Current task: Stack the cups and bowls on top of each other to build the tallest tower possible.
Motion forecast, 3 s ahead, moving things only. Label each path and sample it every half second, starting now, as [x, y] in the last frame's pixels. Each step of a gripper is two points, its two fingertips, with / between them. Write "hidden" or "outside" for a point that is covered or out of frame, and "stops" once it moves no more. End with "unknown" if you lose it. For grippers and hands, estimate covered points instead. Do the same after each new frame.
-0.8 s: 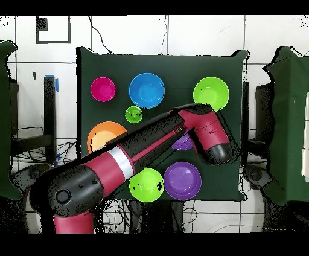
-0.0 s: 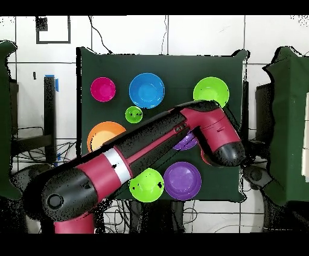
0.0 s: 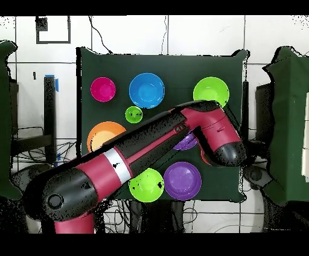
purple bowl: [182, 131] [182, 131] [182, 131] [182, 131] [181, 131] [179, 131] [170, 133]
small red bowl: hidden hidden hidden hidden hidden [150, 146] [143, 149]
gripper: [214, 132]/[224, 130] [225, 135]/[235, 133] [219, 133]/[228, 130] [210, 131]/[218, 129] [211, 127]/[219, 125] [196, 120]/[204, 117] [182, 114]/[190, 110]

